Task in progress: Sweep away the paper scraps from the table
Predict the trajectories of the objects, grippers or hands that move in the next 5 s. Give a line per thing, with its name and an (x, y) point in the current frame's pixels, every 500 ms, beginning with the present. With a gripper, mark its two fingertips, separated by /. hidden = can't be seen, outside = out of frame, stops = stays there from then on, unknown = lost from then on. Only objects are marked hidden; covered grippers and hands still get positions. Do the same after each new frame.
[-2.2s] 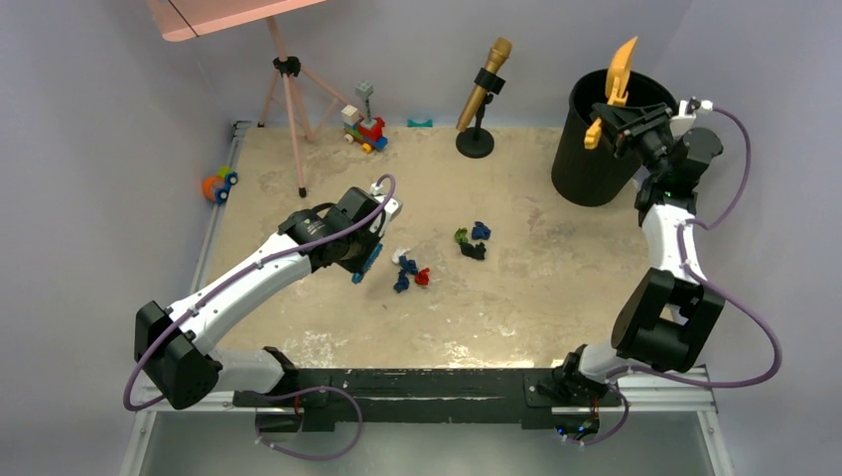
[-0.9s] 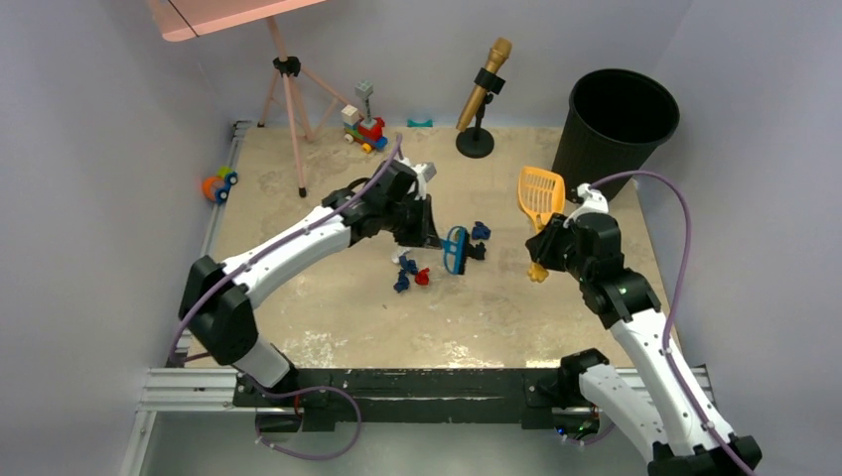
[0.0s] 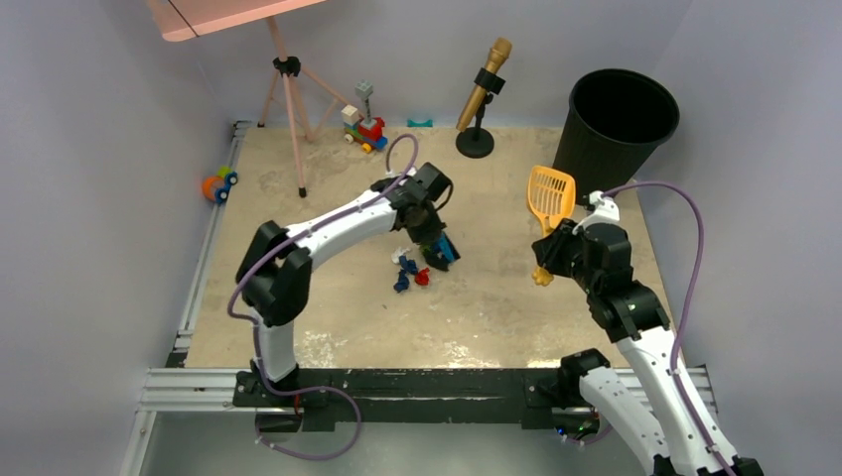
orange slotted scoop: (550, 213) (503, 240) (462, 298) (449, 311) (441, 299) (438, 281) (451, 245) (515, 155) (579, 104) (616, 88) (608, 90)
blue hand brush: (443, 246) (411, 239) (359, 219) (382, 239) (400, 250) (405, 243) (369, 227) (342, 232) (335, 238) stops
white paper scrap: (400, 255) (383, 258) (383, 258) (383, 258) (401, 269) (419, 268) (432, 227) (498, 129) (577, 79) (630, 67) hidden
red paper scrap: (422, 277) (413, 284) (413, 284) (413, 284) (420, 283) (429, 274) (441, 237) (505, 142) (579, 91) (628, 78) hidden
green paper scrap: (428, 250) (395, 259) (395, 259) (395, 259) hidden hidden (446, 215) (518, 121) hidden hidden hidden
black paper scrap: (437, 262) (409, 269) (409, 270) (409, 270) (419, 269) (432, 260) (449, 224) (517, 131) (592, 84) (636, 75) (622, 75)
blue paper scrap: hidden (409, 258) (409, 258) (409, 258) hidden hidden (443, 243) stops
blue paper scrap: (408, 266) (388, 271) (388, 271) (388, 271) (385, 282) (383, 289) stops
blue paper scrap: (401, 281) (396, 289) (396, 289) (396, 289) (394, 302) (392, 312) stops
robot's left gripper: (434, 239)/(436, 238) (403, 238)/(405, 238) (360, 209)/(362, 210) (385, 230)/(387, 232) (407, 251)/(408, 252) (401, 235)/(402, 236) (356, 215)/(358, 216) (332, 233)/(334, 233) (329, 248)/(331, 249) stops
robot's right gripper: (536, 244)/(543, 246) (502, 267)/(510, 267) (477, 323)/(484, 319) (467, 336)/(473, 332) (444, 320)/(451, 316) (452, 307)/(459, 303) (463, 282)/(471, 279) (514, 181)/(523, 181) (571, 127)/(579, 130) (597, 118)/(597, 125) (598, 102)/(595, 108)

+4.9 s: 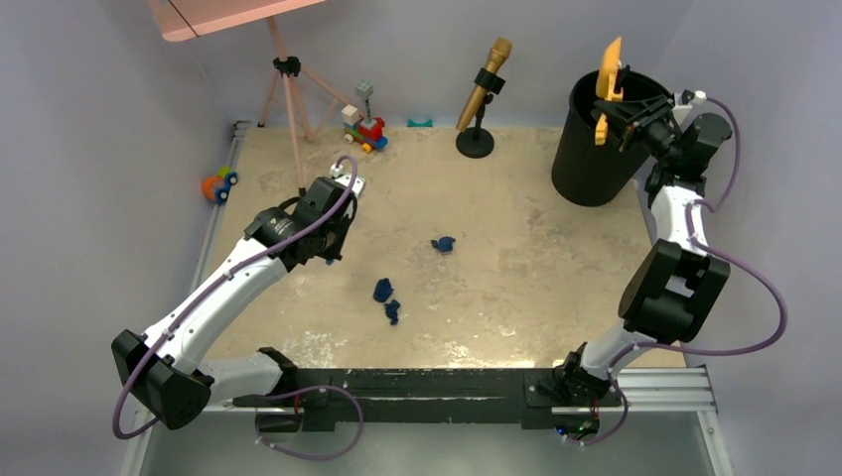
orange slotted scoop: (608, 85) (611, 99) (597, 93) (538, 118) (480, 214) (481, 227) (490, 222) (501, 229) (541, 235) (554, 235) (552, 232)
blue hand brush: (334, 243) (334, 243) (334, 243) (340, 251) (350, 276) (355, 313) (405, 285) (415, 236) (475, 207) (472, 228) (444, 245)
blue paper scrap: (383, 289) (383, 289) (383, 289) (383, 289) (383, 289) (387, 288) (426, 268) (489, 243) (497, 238) hidden hidden
blue paper scrap: (392, 312) (392, 312) (392, 312) (392, 312) (392, 312) (395, 309) (428, 288) (471, 261) (475, 258) hidden hidden
robot's left gripper: (329, 243)/(332, 244) (330, 243)/(332, 244) (330, 243)/(332, 244) (329, 242)/(331, 243) (340, 276)/(343, 277) (353, 312)/(355, 311) (403, 272)/(405, 271) (402, 232)/(405, 232) (466, 191)/(467, 191) (493, 226)/(494, 225) (425, 237)/(427, 237)
robot's right gripper: (597, 104)/(594, 111) (595, 137)/(591, 143) (605, 109)/(601, 114) (496, 146)/(501, 148) (481, 248)/(489, 247) (482, 258)/(489, 257) (491, 252)/(498, 251) (499, 260)/(507, 259) (536, 267)/(545, 269) (546, 262)/(554, 265) (540, 260)/(548, 263)

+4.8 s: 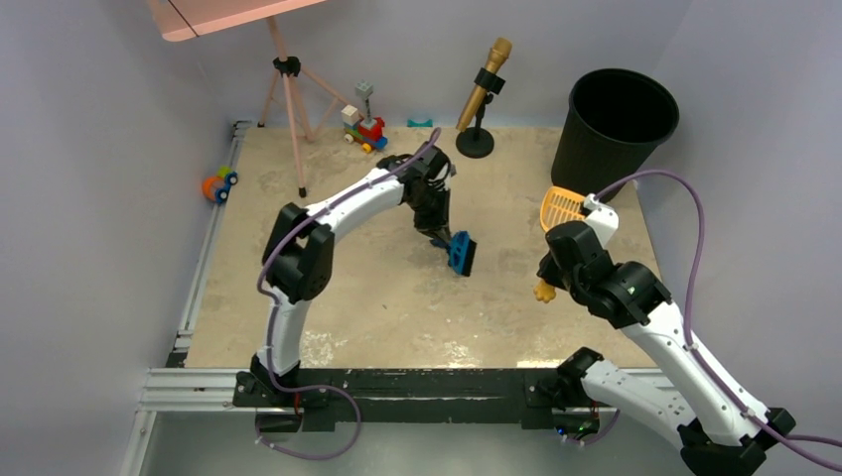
orange slotted scoop: (558, 233) (536, 236) (482, 281) (460, 298) (443, 289) (446, 289) (458, 292) (468, 305) (464, 302) (460, 286) (463, 253)
blue hand brush: (458, 250) (419, 234) (396, 203) (405, 209) (418, 233) (421, 251) (431, 226) (458, 223) (461, 247) (452, 235) (427, 202)
blue paper scrap: (439, 242) (422, 235) (418, 234) (418, 234) (414, 242) (433, 266) (455, 266) (458, 254) (457, 271) (454, 260) (463, 228)
blue paper scrap: hidden (433, 236) (432, 237) (431, 237) (428, 246) (438, 271) (451, 277) (460, 289) (458, 284) (455, 269) (466, 236)
blue paper scrap: hidden (430, 258) (430, 258) (430, 258) (428, 260) (434, 277) (443, 279) (454, 290) (452, 284) (446, 271) (449, 238)
robot's left gripper: (447, 241)/(449, 241) (408, 222)/(410, 223) (399, 195)/(400, 197) (408, 203)/(410, 204) (422, 226)/(423, 228) (423, 243)/(424, 244) (429, 211)/(430, 212) (452, 215)/(453, 216) (452, 239)/(453, 240) (443, 224)/(444, 225) (407, 192)/(409, 193)
robot's right gripper: (544, 261)/(553, 265) (528, 261)/(536, 263) (490, 309)/(498, 308) (476, 318)/(483, 314) (461, 310)/(468, 306) (463, 314)/(470, 311) (473, 319)/(481, 316) (481, 331)/(488, 329) (476, 330)/(483, 328) (468, 316)/(475, 314) (465, 291)/(472, 289)

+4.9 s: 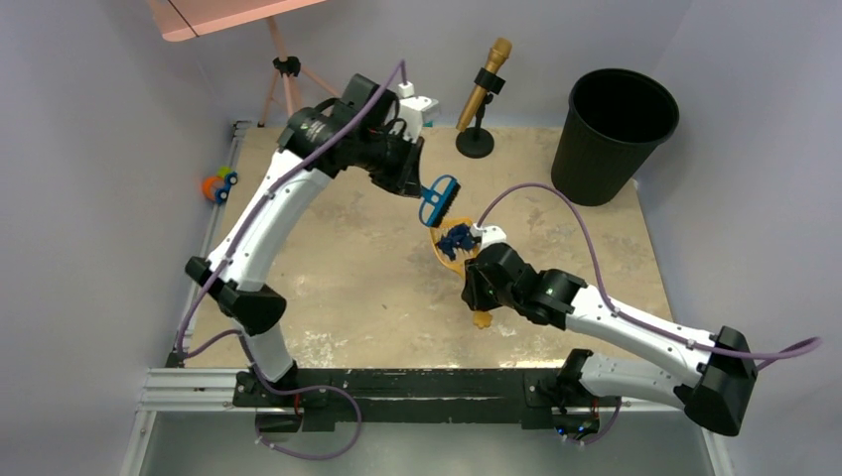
orange slotted scoop: (462, 260) (473, 206) (534, 133) (588, 97) (607, 92) (621, 87) (617, 94) (587, 85) (516, 175) (488, 225) (495, 234)
blue hand brush: (435, 199) (368, 227) (355, 234) (354, 234) (354, 237) (354, 239) (355, 241) (355, 241) (356, 243) (365, 251) (392, 259)
blue paper scrap: (462, 235) (474, 180) (538, 112) (599, 81) (629, 77) hidden hidden hidden hidden hidden hidden
blue paper scrap: (464, 243) (477, 188) (540, 119) (601, 88) (629, 88) hidden hidden hidden hidden hidden hidden
blue paper scrap: (447, 246) (460, 188) (526, 118) (591, 84) (620, 86) hidden hidden hidden hidden hidden hidden
robot's left gripper: (419, 192)/(420, 193) (351, 227)/(353, 228) (345, 240)/(347, 241) (343, 240)/(345, 241) (344, 242)/(346, 243) (344, 243)/(346, 244) (345, 244)/(347, 245) (345, 245)/(347, 246) (346, 246)/(348, 247) (351, 250)/(353, 251) (372, 258)/(374, 258)
robot's right gripper: (464, 295)/(472, 293) (464, 244)/(472, 243) (537, 155)/(545, 157) (571, 122)/(576, 128) (587, 121)/(584, 127) (594, 113)/(589, 118) (598, 108)/(593, 113) (555, 102)/(557, 106) (480, 237)/(487, 237) (489, 244)/(496, 244) (484, 250)/(521, 249)

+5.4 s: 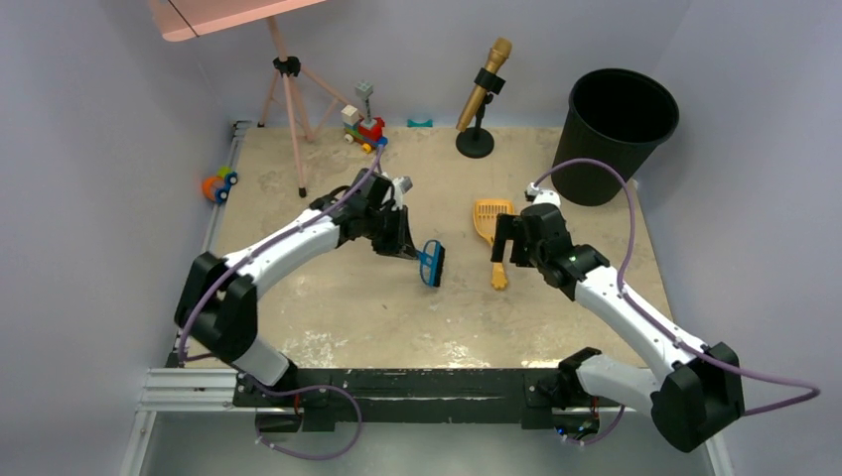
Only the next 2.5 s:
blue hand brush: (428, 260) (346, 252) (369, 232) (409, 242) (417, 246) (417, 246)
robot's left gripper: (414, 256)/(416, 256) (328, 238)/(330, 238) (363, 226)/(366, 225) (382, 231)/(412, 220) (338, 219)/(374, 213) (265, 235)/(307, 233)
robot's right gripper: (495, 247)/(532, 250) (497, 246)/(536, 249) (497, 245)/(535, 248) (499, 246)/(537, 249) (513, 225)/(552, 226) (538, 234)/(576, 232)

